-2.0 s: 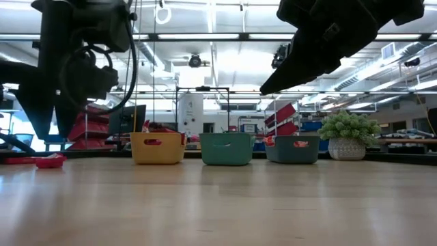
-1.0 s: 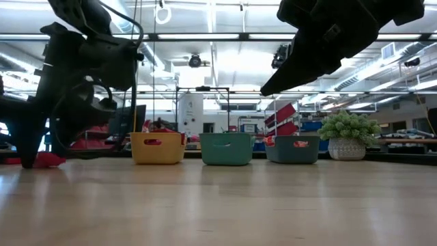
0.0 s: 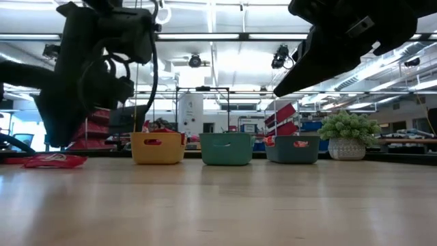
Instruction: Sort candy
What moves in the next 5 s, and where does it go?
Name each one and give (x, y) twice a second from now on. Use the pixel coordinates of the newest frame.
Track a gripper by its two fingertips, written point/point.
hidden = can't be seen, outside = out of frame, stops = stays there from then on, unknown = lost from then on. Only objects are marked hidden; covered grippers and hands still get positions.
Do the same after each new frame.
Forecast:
red candy packet 1: (55, 161) (55, 161) (58, 159) (88, 144) (178, 101) (222, 119) (225, 142) (224, 148) stops
robot's left gripper: (63, 147)/(55, 147) (62, 156)/(40, 162) (62, 162)/(50, 164) (79, 143)/(77, 143) (186, 91)/(186, 91) (228, 112)/(228, 112) (219, 136)/(222, 134) (204, 106)/(208, 101) (131, 84)/(131, 84) (52, 116)/(53, 117) (49, 134)/(54, 140)
robot's right gripper: (279, 93)/(279, 93) (279, 92)/(279, 92) (278, 92)/(278, 92) (279, 93)/(279, 93) (286, 101)/(286, 101) (287, 101)/(287, 101) (287, 102)/(287, 102) (287, 102)/(287, 102) (285, 99)/(285, 99) (275, 86)/(275, 86) (278, 87)/(278, 87)

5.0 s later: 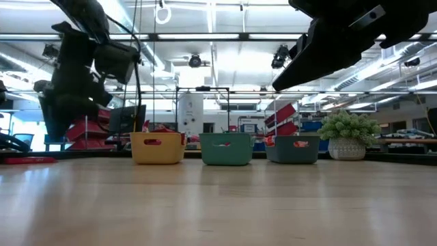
red candy packet 2: (29, 161) (29, 161) (29, 161) (30, 160) (79, 141) (146, 107) (209, 90) (231, 119) (229, 138) (226, 146) (226, 146)
robot's left gripper: (49, 134)/(54, 140) (37, 150)/(44, 156) (37, 156)/(48, 162) (37, 163)/(47, 167) (79, 149)/(83, 150) (153, 98)/(153, 98) (217, 67)/(217, 67) (234, 115)/(234, 115) (232, 121)/(235, 117) (219, 89)/(221, 86) (155, 70)/(155, 70)
robot's right gripper: (278, 87)/(278, 87) (277, 87)/(277, 87) (277, 87)/(277, 87) (277, 87)/(277, 87) (277, 87)/(277, 87) (280, 92)/(280, 92) (281, 93)/(281, 93) (281, 93)/(281, 93) (282, 94)/(282, 94) (283, 98)/(283, 98) (284, 108)/(284, 108)

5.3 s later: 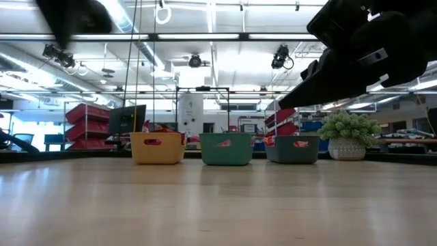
red candy packet 3: hidden hidden hidden hidden hidden hidden (14, 165) (14, 165) (16, 159) (29, 130) (134, 97)
robot's left gripper: (64, 48)/(64, 48) outside outside outside outside outside outside outside/(1, 164) outside outside (131, 87)/(134, 87)
robot's right gripper: (282, 105)/(282, 105) (282, 102)/(282, 102) (284, 100)/(284, 100) (289, 97)/(289, 97) (289, 98)/(289, 98) (289, 98)/(289, 98) (289, 98)/(289, 98) (291, 98)/(291, 98) (291, 98)/(291, 98) (291, 98)/(291, 98) (293, 93)/(293, 93)

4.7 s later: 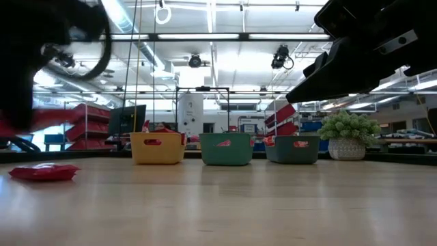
red candy packet 3: (33, 121) (185, 84) (210, 104) (224, 127) (225, 142) stops
robot's left gripper: (22, 126)/(25, 130) (180, 87)/(184, 86) (222, 105)/(225, 104) (222, 128)/(225, 127) (220, 130)/(230, 124) (200, 113)/(200, 112) (137, 106)/(137, 106) (88, 113)/(88, 113) (37, 126)/(26, 123) (61, 155)/(17, 152) (64, 180)/(22, 189)
robot's right gripper: (291, 98)/(291, 98) (295, 92)/(295, 92) (298, 90)/(298, 90) (295, 91)/(295, 91) (294, 93)/(294, 93) (293, 95)/(293, 95) (285, 98)/(285, 98) (284, 97)/(284, 97) (276, 95)/(276, 95) stops

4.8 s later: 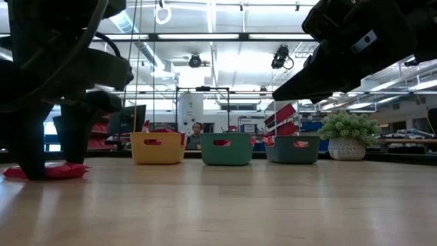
red candy packet 4: (46, 171) (48, 166) (184, 120) (221, 121) (223, 136) (225, 141) (225, 141) (221, 141) (213, 141) stops
green basket: (227, 149) (227, 149) (227, 149) (227, 149) (227, 149) (227, 149) (227, 149) (223, 149) (214, 149) (211, 149) (211, 149)
robot's left gripper: (74, 172)/(34, 180) (67, 168)/(45, 170) (190, 117)/(190, 117) (229, 116)/(229, 116) (231, 137)/(233, 136) (237, 125)/(244, 122) (239, 94)/(239, 94) (216, 56)/(216, 56) (209, 51)/(209, 51) stops
robot's right gripper: (276, 96)/(276, 96) (276, 97)/(276, 97) (282, 99)/(282, 99) (284, 101)/(284, 101) (285, 102)/(285, 102) (279, 104)/(279, 104) (262, 123)/(262, 123) (254, 148)/(254, 148) (240, 146)/(240, 146) (244, 140)/(244, 140) (238, 129)/(238, 129)

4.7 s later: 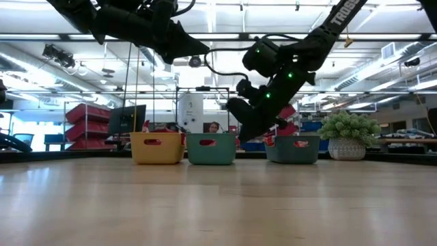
dark grey basket: (292, 149) (288, 149) (283, 149) (279, 149) (273, 149) stops
robot's left gripper: (209, 50)/(209, 50) (209, 51)/(209, 51) (209, 50)/(209, 50) (210, 50)/(210, 50) (209, 47)/(209, 47) (193, 27)/(193, 26) (175, 22)/(175, 22) (148, 33)/(148, 33) (122, 50)/(122, 50) (116, 47)/(116, 47) (117, 70)/(116, 70)
robot's right gripper: (240, 142)/(240, 142) (265, 121)/(265, 121) (304, 138)/(304, 138) (294, 146)/(294, 146) (299, 148)/(299, 148) (308, 129)/(308, 129) (309, 102)/(309, 102) (322, 93)/(322, 93) (333, 92)/(333, 92) (333, 90)/(333, 90) (332, 103)/(332, 103)

